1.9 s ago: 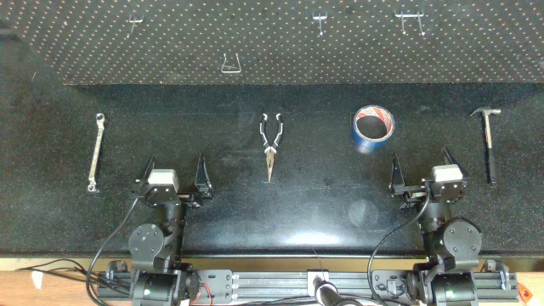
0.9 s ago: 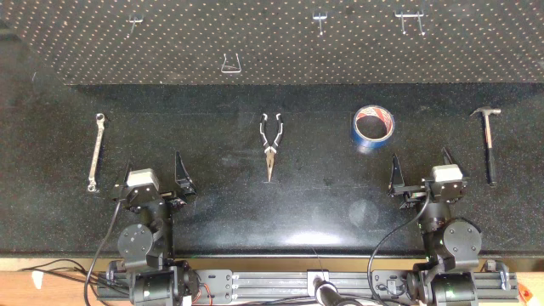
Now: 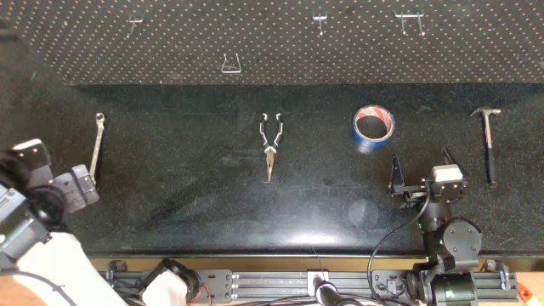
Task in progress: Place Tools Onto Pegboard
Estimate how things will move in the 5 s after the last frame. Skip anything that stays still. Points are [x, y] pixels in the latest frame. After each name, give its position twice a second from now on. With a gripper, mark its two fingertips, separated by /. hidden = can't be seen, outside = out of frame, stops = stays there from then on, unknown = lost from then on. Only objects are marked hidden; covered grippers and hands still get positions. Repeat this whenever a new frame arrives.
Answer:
silver ring wrench: [96, 152] [96, 152] [96, 152] [96, 152] [96, 152] [97, 153] [97, 153] [97, 136] [98, 120] [100, 105] [112, 98]
robot's left gripper: [32, 197]/[83, 177] [52, 177]/[97, 167] [71, 172]/[109, 166] [81, 168]/[118, 164] [92, 167]/[109, 166] [98, 167]/[103, 166] [100, 167]/[102, 166] [100, 167]/[102, 167] [78, 143]/[80, 142] [96, 122]/[98, 122] [123, 105]/[126, 106]

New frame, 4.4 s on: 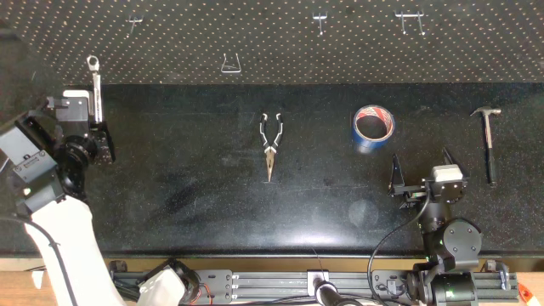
silver ring wrench: [98, 106] [109, 100] [121, 93] [133, 87] [133, 86] [133, 86] [137, 87] [141, 88] [132, 77] [134, 78] [136, 79]
robot's left gripper: [101, 124]/[103, 124] [120, 103]/[122, 103] [139, 101]/[142, 101] [140, 101]/[142, 101] [142, 103]/[144, 103] [142, 101]/[144, 101] [143, 102]/[145, 102] [147, 106]/[150, 106] [138, 94]/[140, 93] [147, 99]/[149, 99] [143, 99]/[145, 99]

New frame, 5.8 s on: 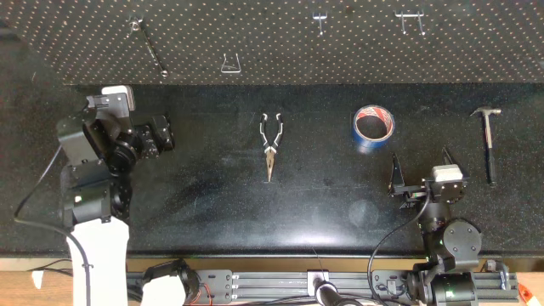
black and white needle-nose pliers: [271, 144] [271, 144] [271, 144] [271, 144] [271, 144] [271, 144] [271, 144] [271, 144] [271, 144] [271, 144] [262, 124]
robot's left gripper: [123, 119]/[168, 114] [112, 147]/[160, 138] [199, 130]/[242, 139] [250, 151]/[290, 153] [241, 138]/[282, 136] [247, 130]/[287, 126] [249, 130]/[287, 128] [251, 130]/[289, 129] [253, 130]/[288, 129] [260, 130]/[282, 130] [261, 130]/[281, 130]

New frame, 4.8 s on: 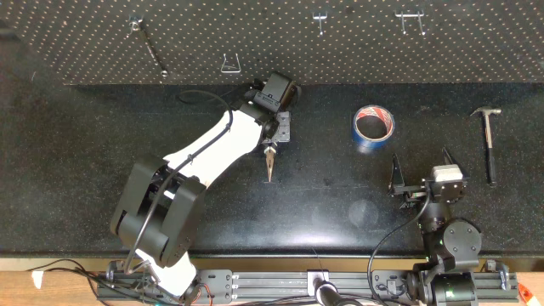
black and white needle-nose pliers: [271, 144] [249, 96] [227, 48] [213, 22] [212, 29] [214, 32] [216, 36] [219, 39] [223, 45] [226, 53] [228, 56]
robot's left gripper: [260, 130]/[281, 130] [246, 134]/[269, 134] [202, 61]/[229, 56] [196, 19]/[225, 19] [210, 23]/[236, 23] [194, 32]/[221, 31] [203, 22]/[229, 22] [210, 28]/[235, 29] [205, 29]/[241, 29] [182, 44]/[231, 45] [132, 121]/[182, 118]

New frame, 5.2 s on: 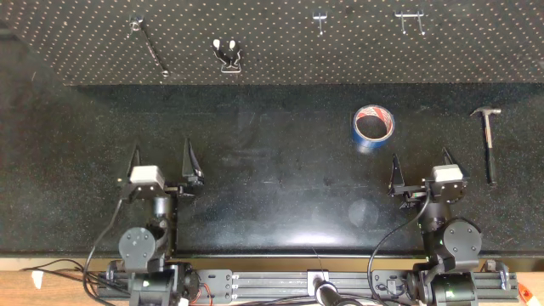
blue tape roll: [372, 127] [372, 127] [372, 127] [372, 127] hidden hidden hidden hidden hidden [320, 38] [320, 36]
robot's left gripper: [140, 143]/[187, 140] [153, 157]/[197, 155] stops
robot's right gripper: [395, 151]/[440, 146] [395, 151]/[440, 146] [397, 150]/[442, 147] [365, 113]/[410, 101] [348, 126]/[388, 123] [342, 121]/[381, 119] [336, 130]/[373, 127] [354, 129]/[355, 129] [352, 87]/[353, 87] [307, 43]/[309, 42] [289, 44]/[302, 38]

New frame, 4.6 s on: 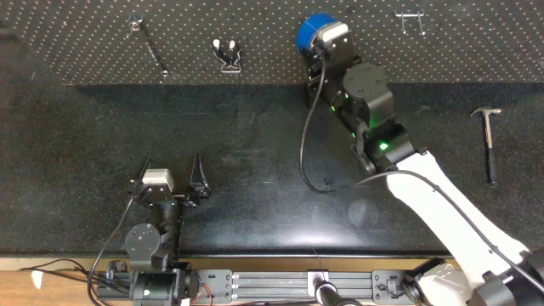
claw hammer with black grip: [489, 144] [489, 144] [489, 144] [489, 144] [489, 144] [489, 144] [488, 144] [485, 144] [487, 144] [463, 118] [432, 84]
robot's right gripper: [303, 44]/[304, 44] [280, 49]/[311, 35] [328, 83]/[371, 70] [449, 145]/[495, 149] [471, 165]/[512, 162] [470, 166]/[510, 163] [469, 166]/[509, 163] [485, 164]/[491, 163] [488, 164]/[490, 164] [469, 85]/[470, 85] [416, 72]/[417, 72]

